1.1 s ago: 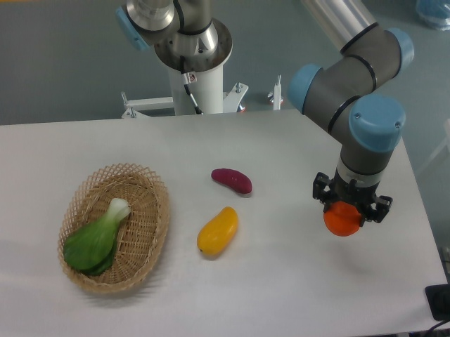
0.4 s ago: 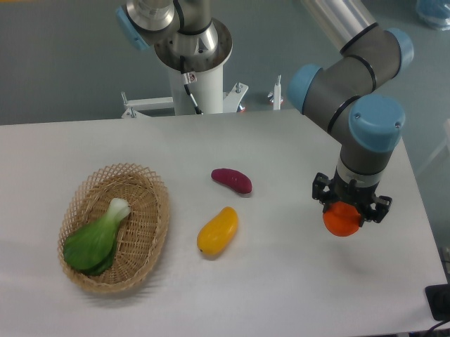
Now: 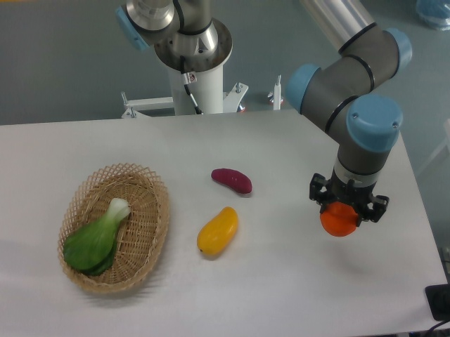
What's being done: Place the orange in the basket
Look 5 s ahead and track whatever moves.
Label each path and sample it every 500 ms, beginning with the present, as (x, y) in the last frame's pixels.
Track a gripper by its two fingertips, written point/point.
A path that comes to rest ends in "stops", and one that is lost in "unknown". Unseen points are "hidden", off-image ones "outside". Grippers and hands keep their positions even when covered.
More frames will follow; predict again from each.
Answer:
orange: (338, 219) (310, 230) (256, 244) (187, 253) (128, 254) (115, 251) (130, 233) stops
gripper: (357, 222)/(324, 210) (329, 230)/(296, 220) (273, 244)/(241, 235) (210, 254)/(181, 242) (137, 258)/(111, 241) (123, 258)/(94, 237) (115, 256)/(84, 232) (194, 243)/(156, 226) (270, 233)/(230, 218) (329, 216)/(289, 199) (355, 211)/(316, 192)

